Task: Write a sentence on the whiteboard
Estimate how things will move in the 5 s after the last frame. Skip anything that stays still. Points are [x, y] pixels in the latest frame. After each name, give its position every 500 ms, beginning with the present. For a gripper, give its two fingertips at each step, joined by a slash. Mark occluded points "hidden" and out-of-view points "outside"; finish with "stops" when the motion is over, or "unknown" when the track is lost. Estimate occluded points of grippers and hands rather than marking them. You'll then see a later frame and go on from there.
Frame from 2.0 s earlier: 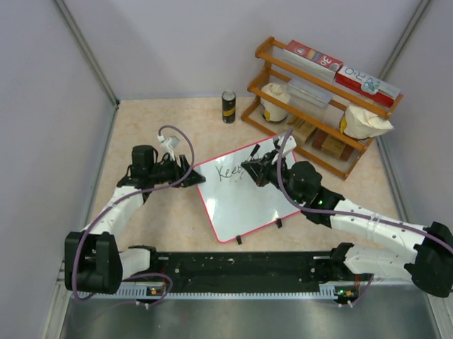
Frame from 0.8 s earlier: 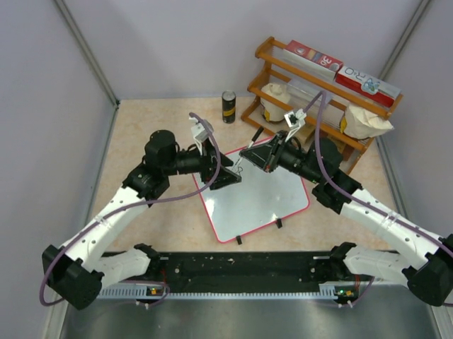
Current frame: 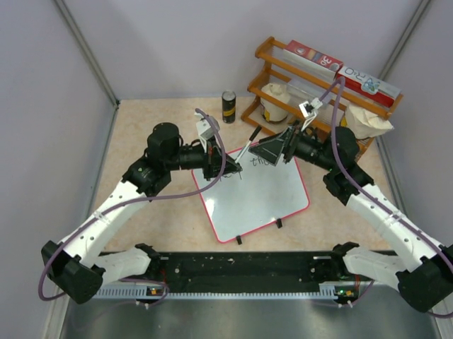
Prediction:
white marker with black cap: [247, 145] [248, 153] [250, 156] [250, 159] [257, 161] [260, 163] [258, 167] [256, 174] [256, 169] [252, 167] [251, 168]
robot's left gripper: [240, 167]/[241, 167] [240, 174]/[240, 174] [241, 174]/[241, 175] [232, 163]/[241, 180] [196, 170]/[211, 172] [196, 183]/[208, 182] [206, 184]/[213, 185] [212, 181]/[212, 181] stops
robot's right gripper: [250, 147]/[259, 141] [247, 156]/[248, 150] [239, 161]/[239, 161] [243, 160]/[243, 159] [253, 159]/[254, 158] [254, 160]/[255, 160] [255, 164]/[256, 163] [252, 174]/[252, 174] [249, 170]/[250, 169] [245, 167]/[246, 167] [244, 168]/[245, 168]

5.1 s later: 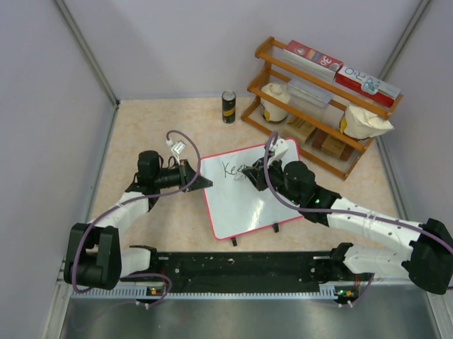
white marker with black cap: [251, 169] [250, 171] [249, 176] [250, 180] [249, 180] [245, 176] [246, 176] [248, 175] [251, 175] stops
robot's right gripper: [244, 169]/[245, 168] [243, 171]/[243, 171] [241, 176]/[242, 175] [242, 182]/[243, 181] [242, 183]/[242, 182] [237, 176]/[238, 176] [238, 176]/[238, 176] [240, 175]/[240, 175] [245, 173]/[246, 173] stops

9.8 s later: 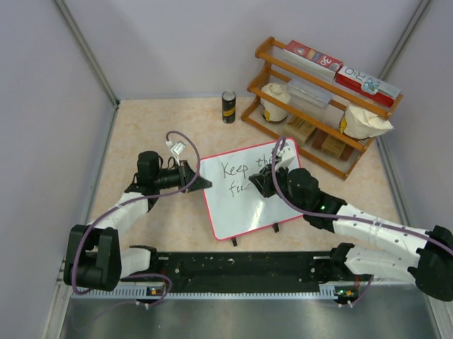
white marker with black cap: [258, 177] [259, 172] [262, 174] [266, 174] [267, 174] [266, 174] [267, 173] [266, 172] [265, 173] stops
robot's right gripper: [252, 176]/[253, 175] [254, 171]/[255, 171] [257, 173]/[258, 172] [260, 174]/[261, 173] [262, 173]/[262, 172] [259, 174]/[260, 174] [262, 171]/[263, 171] [261, 170]/[262, 170] [259, 173]/[260, 172] [260, 175]/[261, 174] [262, 175]/[263, 175]

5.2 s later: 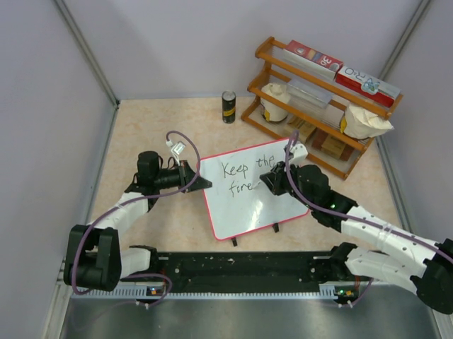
white marker with black cap: [268, 176] [280, 165] [281, 167] [279, 171] [277, 172] [277, 175] [279, 173] [280, 171] [280, 173] [283, 169] [282, 163]
robot's right gripper: [262, 175]/[263, 174] [275, 162]/[276, 162] [277, 164]/[278, 164] [274, 169]/[275, 169] [271, 170]/[272, 170] [273, 174]/[274, 174] [275, 170]/[276, 170] [275, 169]/[276, 169] [275, 173]/[276, 172] [279, 171]/[280, 171] [276, 160]/[278, 160]

